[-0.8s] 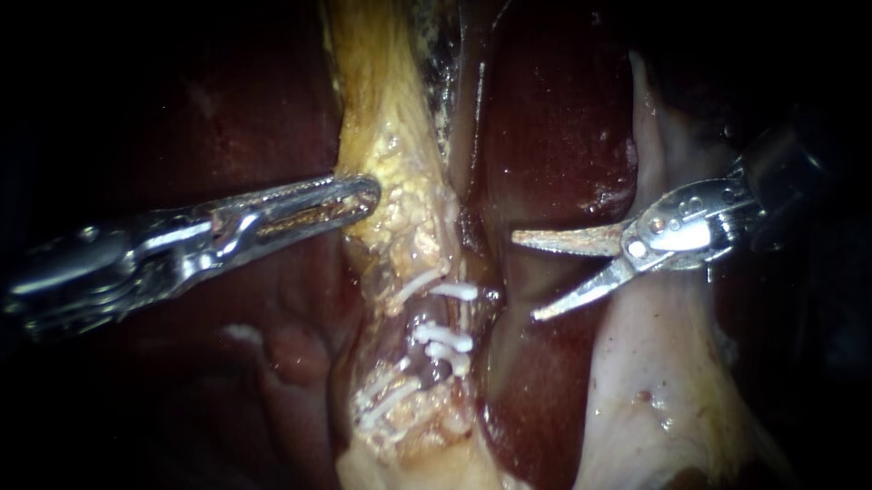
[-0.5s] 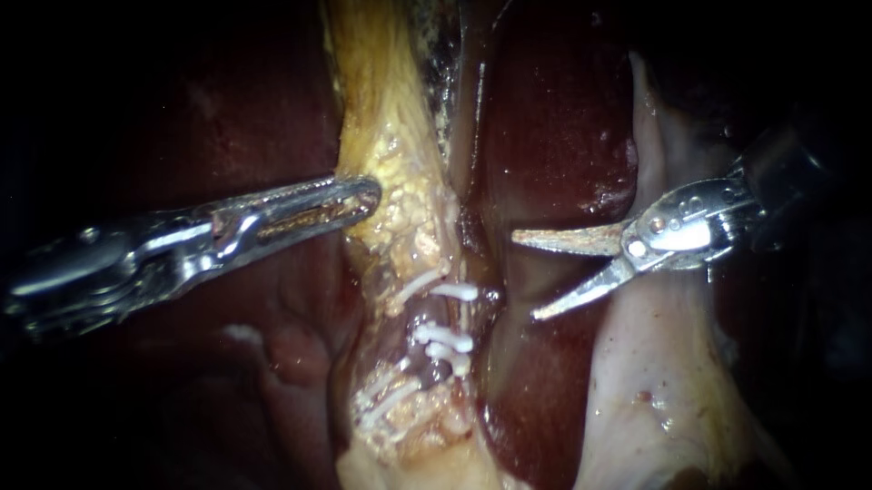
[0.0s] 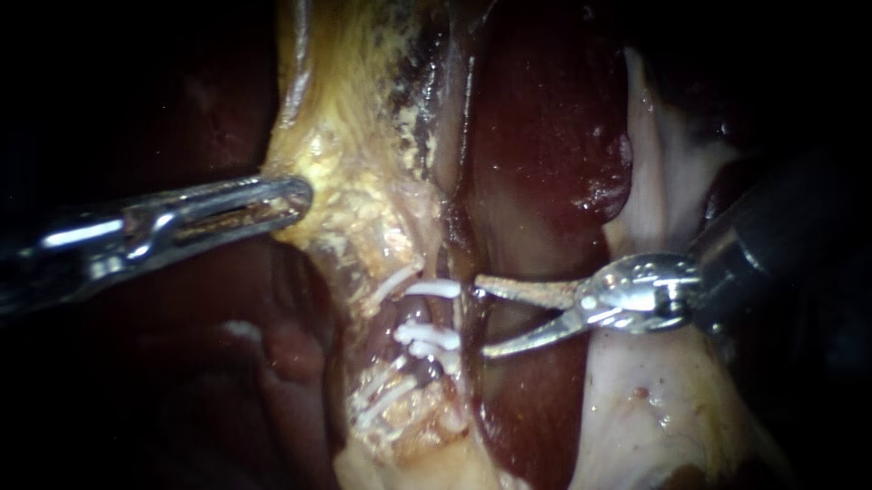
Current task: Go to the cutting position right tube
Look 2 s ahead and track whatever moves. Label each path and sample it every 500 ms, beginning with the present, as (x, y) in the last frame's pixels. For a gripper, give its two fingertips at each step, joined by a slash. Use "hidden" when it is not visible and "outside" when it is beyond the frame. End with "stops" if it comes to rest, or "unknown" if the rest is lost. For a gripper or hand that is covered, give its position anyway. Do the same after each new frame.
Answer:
yellow gallbladder: (361, 139) (331, 136) stops
left gripper: (311, 189)/(307, 206) (262, 180)/(259, 197) stops
right gripper: (476, 280)/(482, 353) (448, 299)/(454, 358) (422, 302)/(408, 352) (409, 304)/(390, 348) (402, 306)/(380, 344)

